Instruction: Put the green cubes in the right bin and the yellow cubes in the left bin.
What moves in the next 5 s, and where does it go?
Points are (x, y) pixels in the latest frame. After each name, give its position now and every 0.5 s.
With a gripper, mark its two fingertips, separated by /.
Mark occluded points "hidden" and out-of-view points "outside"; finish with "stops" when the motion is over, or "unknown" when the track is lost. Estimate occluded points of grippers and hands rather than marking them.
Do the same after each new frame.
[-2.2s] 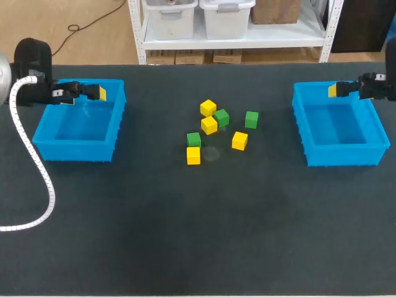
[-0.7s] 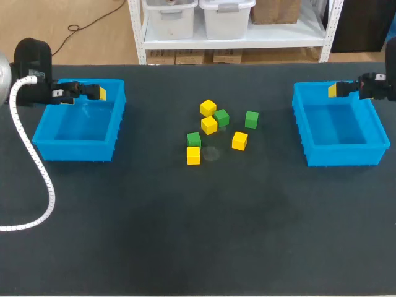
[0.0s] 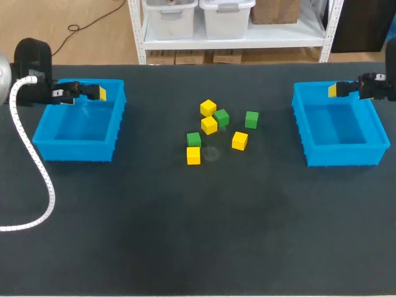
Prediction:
green cube: (252, 120) (252, 120) (252, 120) (252, 120) (252, 120) (252, 120) (252, 120) (252, 120) (252, 120) (251, 119) (251, 102)
robot's right gripper: (331, 93)/(360, 95) (331, 93)/(360, 95) (330, 92)/(358, 93) (309, 70)/(335, 57) (270, 70)/(285, 50) (246, 94)/(258, 75) (249, 112)/(260, 95) (249, 124)/(260, 106) (250, 130)/(262, 111) (254, 120)/(258, 113) (254, 113)/(258, 106)

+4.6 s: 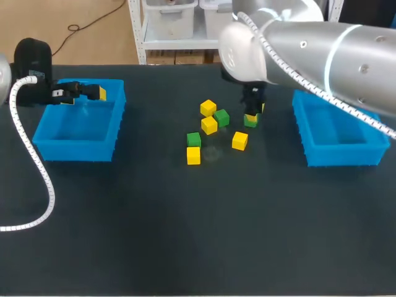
green cube: (251, 119) (251, 98) (291, 72) (332, 85) (342, 126) (337, 144) stops
robot's right gripper: (254, 119)/(258, 112) (253, 101)/(258, 94) (283, 52)/(291, 45) (337, 84)/(347, 79) (339, 102)/(355, 95) (294, 78)/(319, 58) (235, 80)/(251, 58) (222, 86)/(228, 62) (236, 105)/(230, 83) (225, 120)/(222, 98) (224, 125)/(222, 103)

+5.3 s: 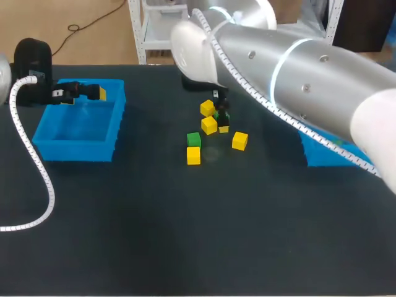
green cube: (222, 118) (224, 130) (225, 127) (225, 116) (235, 84) (278, 70) (317, 91) (331, 114) (323, 120) stops
robot's right gripper: (224, 130)/(222, 109) (226, 132)/(224, 110) (226, 129)/(225, 111) (225, 123)/(225, 115) (232, 79)/(235, 71) (275, 70)/(282, 63) (316, 90)/(325, 85) (326, 104)/(341, 97) (276, 75)/(297, 56) (230, 84)/(237, 57) (213, 101)/(204, 74)

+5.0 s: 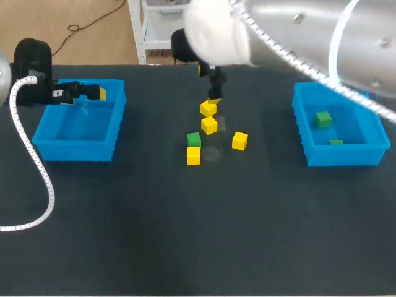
robot's right gripper: (213, 101)/(204, 74) (200, 115)/(193, 92) (197, 124)/(191, 101) (196, 117)/(191, 94) (201, 118)/(195, 94) (192, 138)/(186, 114) (194, 146)/(189, 123) (196, 147)/(192, 124) (196, 142)/(192, 119) (196, 143)/(192, 120) (194, 148)/(190, 125)

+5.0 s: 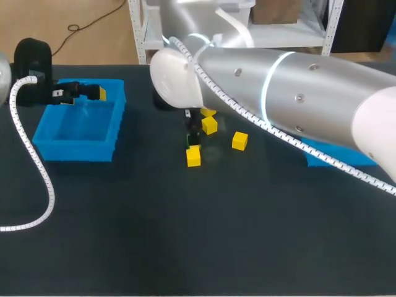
green cube: (194, 141) (193, 137) (194, 121) (226, 93) (286, 99) (337, 118) (355, 131) (360, 137) stops
robot's left gripper: (74, 101)/(103, 98) (74, 101)/(103, 98) (74, 101)/(103, 98) (74, 101)/(103, 98) (74, 101)/(103, 98) (74, 101)/(103, 98) (74, 101)/(103, 98) (74, 101)/(103, 98) (74, 101)/(103, 98) (96, 83)/(125, 92) (138, 80)/(158, 101)
robot's right gripper: (194, 148)/(190, 125) (195, 144)/(193, 130) (186, 128)/(186, 120) (218, 99)/(221, 91) (276, 101)/(283, 94) (336, 118)/(347, 113) (342, 133)/(358, 124) (326, 128)/(356, 111) stops

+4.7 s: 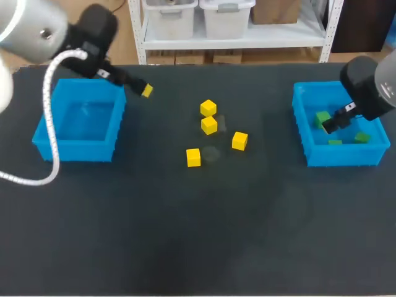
yellow cube: (194, 158) (194, 158) (194, 158) (194, 158) (194, 158) (194, 158) (194, 158) (194, 158) (194, 158) (188, 151) (161, 116)
robot's left gripper: (119, 77)/(145, 92) (149, 86)/(164, 110) (162, 95)/(172, 117) (174, 108)/(182, 134) (173, 125)/(183, 152) (174, 129)/(187, 153) (182, 131)/(193, 157) (185, 139)/(193, 168) (186, 142)/(195, 170) (186, 145)/(194, 166) (180, 132)/(186, 141)

